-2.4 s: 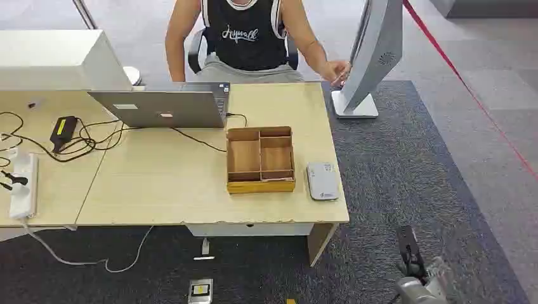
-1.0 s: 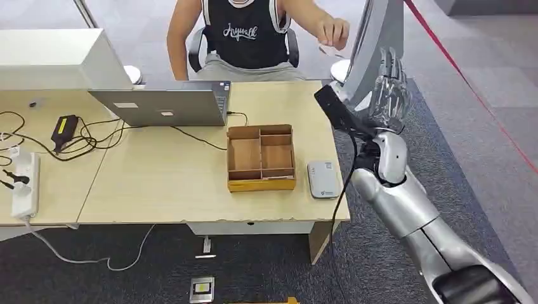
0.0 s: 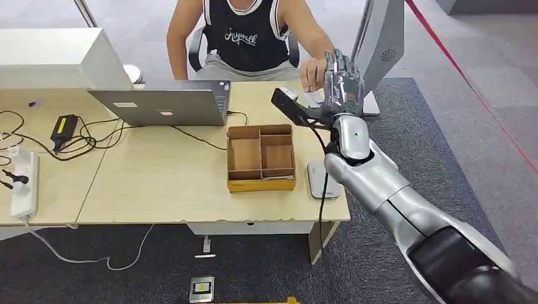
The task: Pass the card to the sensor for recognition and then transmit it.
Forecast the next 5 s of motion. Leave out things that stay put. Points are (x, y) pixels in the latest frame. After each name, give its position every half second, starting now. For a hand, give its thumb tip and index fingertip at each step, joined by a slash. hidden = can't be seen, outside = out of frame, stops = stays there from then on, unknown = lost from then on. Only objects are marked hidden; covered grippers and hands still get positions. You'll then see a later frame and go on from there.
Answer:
white ID card: (314, 97) (311, 88) (318, 87) hidden hidden hidden (318, 167) (316, 168) stops
robot hand: (324, 86)/(328, 52) (312, 92)/(319, 71) (313, 85)/(319, 79) (308, 91)/(314, 83) (307, 96)/(314, 89) (312, 121)/(318, 115) (322, 154)/(326, 148) (320, 157)/(325, 151) (320, 160)/(325, 155) (321, 165)/(326, 159) (323, 169)/(327, 164)
human hand on the right: (303, 82)/(312, 90) (301, 79)/(308, 83) (287, 81)/(277, 88) (302, 112)/(307, 119) (296, 115)/(301, 122) (292, 121)/(297, 127) stops

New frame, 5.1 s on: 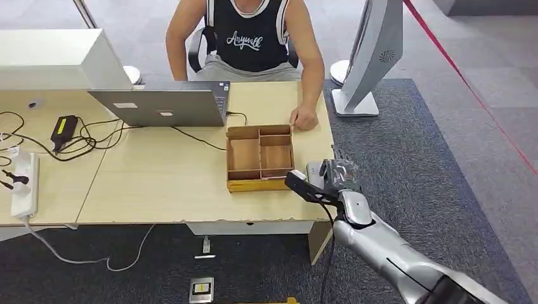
white ID card: (317, 172) hidden hidden hidden hidden hidden hidden (318, 97) (315, 102) stops
robot hand: (323, 170)/(327, 165) (321, 138)/(327, 131) (320, 106)/(326, 98) (298, 85)/(303, 76) (291, 86)/(295, 77) (288, 91)/(293, 81) (294, 92)/(295, 69) (292, 98)/(289, 71) (286, 121)/(276, 94) (279, 146)/(265, 120) (275, 163)/(262, 139)
human hand on the right: (292, 122)/(297, 128) (293, 120)/(298, 126) (294, 118)/(300, 125) (298, 91)/(308, 96) (282, 96)/(293, 99) (281, 96)/(289, 102) (300, 89)/(307, 96) (307, 86)/(319, 97) (301, 92)/(323, 103) stops

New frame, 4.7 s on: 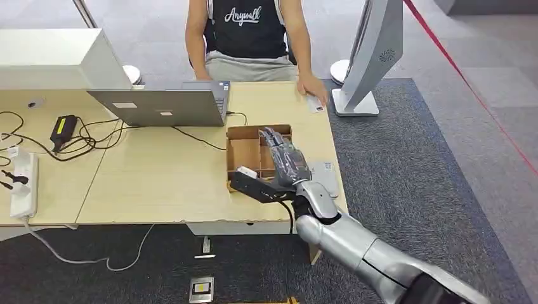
robot hand: (276, 155)/(261, 130) (275, 169)/(263, 145) (277, 179)/(267, 155) (283, 178)/(278, 151) (284, 175)/(279, 148) (280, 173)/(276, 146) (273, 172)/(266, 146) (274, 175)/(267, 150) (276, 176)/(271, 151) (277, 177)/(275, 156) (273, 177)/(277, 166)

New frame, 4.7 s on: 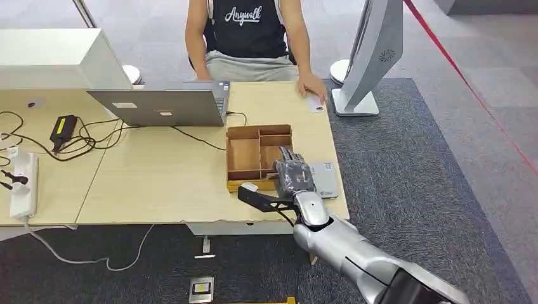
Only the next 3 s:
thin gray card: (279, 175) (279, 175) (277, 165) (274, 135) (270, 110) (275, 93) (284, 93)
robot hand: (275, 176)/(277, 165) (272, 177)/(277, 167) (274, 166)/(278, 157) (269, 130)/(273, 121) (264, 102)/(268, 94) (270, 85)/(274, 76) (279, 87)/(283, 76)
human hand on the right: (303, 94)/(322, 102) (303, 94)/(322, 102) (303, 94)/(322, 102) (294, 58)/(310, 61) (281, 61)/(293, 66) (276, 75)/(285, 83) (279, 85)/(289, 91)

